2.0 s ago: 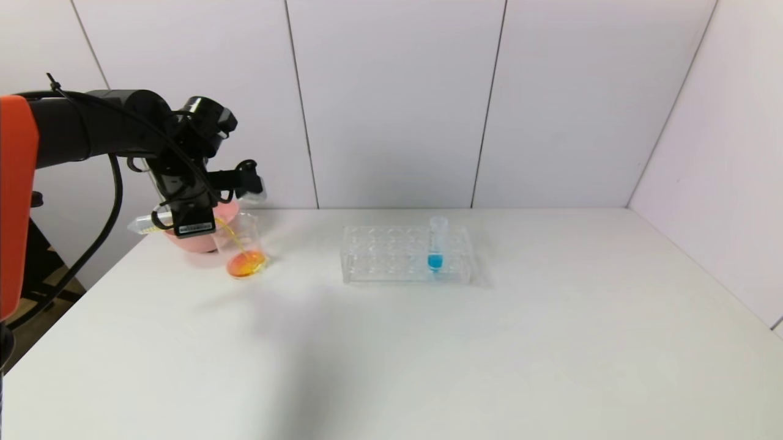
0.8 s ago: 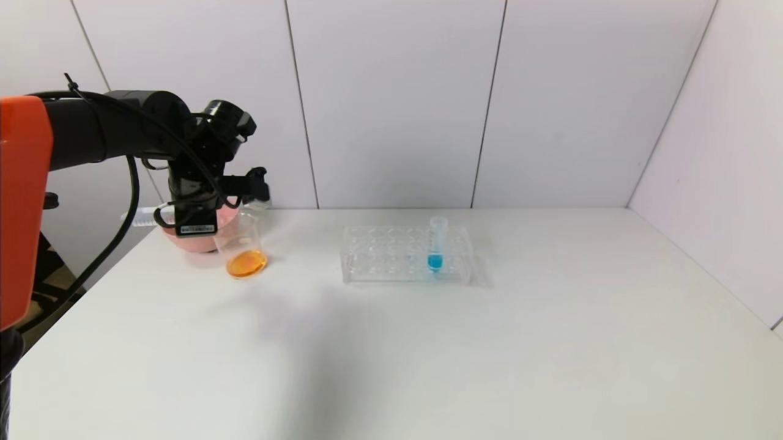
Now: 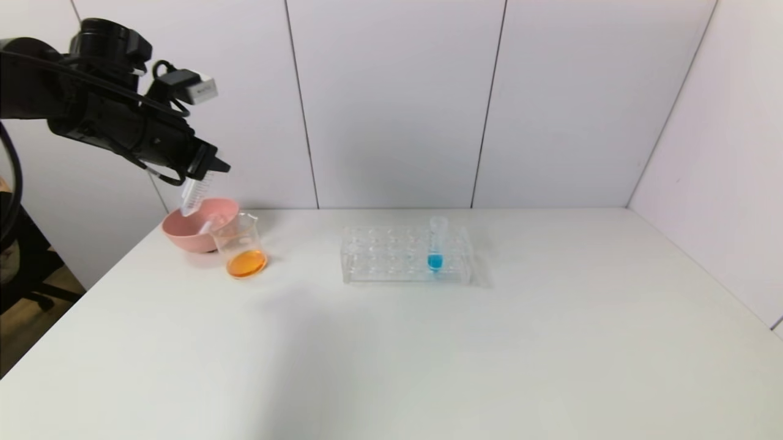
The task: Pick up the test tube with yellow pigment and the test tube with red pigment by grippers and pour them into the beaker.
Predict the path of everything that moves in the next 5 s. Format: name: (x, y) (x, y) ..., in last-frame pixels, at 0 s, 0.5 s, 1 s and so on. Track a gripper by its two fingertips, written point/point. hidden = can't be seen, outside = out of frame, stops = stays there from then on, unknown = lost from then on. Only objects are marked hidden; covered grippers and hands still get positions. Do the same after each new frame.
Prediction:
clear test tube with yellow pigment: (198, 186) (157, 175) (115, 177) (142, 177) (180, 176) (195, 188) (201, 198) (209, 219) (217, 220) stops
robot's left gripper: (212, 161)/(222, 166) (155, 148)/(169, 148) (93, 153)/(109, 150) (129, 163)/(144, 160) (168, 153)/(180, 150) (186, 169)/(197, 167) (187, 175)/(206, 172) (181, 163)/(225, 157) (193, 140)/(239, 135) (194, 149)/(245, 153) (36, 144)/(127, 163)

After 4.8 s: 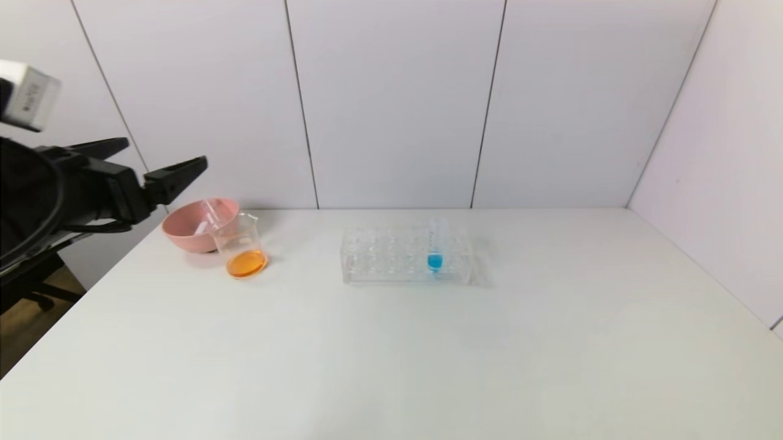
robot's left gripper: (125, 143)/(195, 157) outside outside outside outside stops

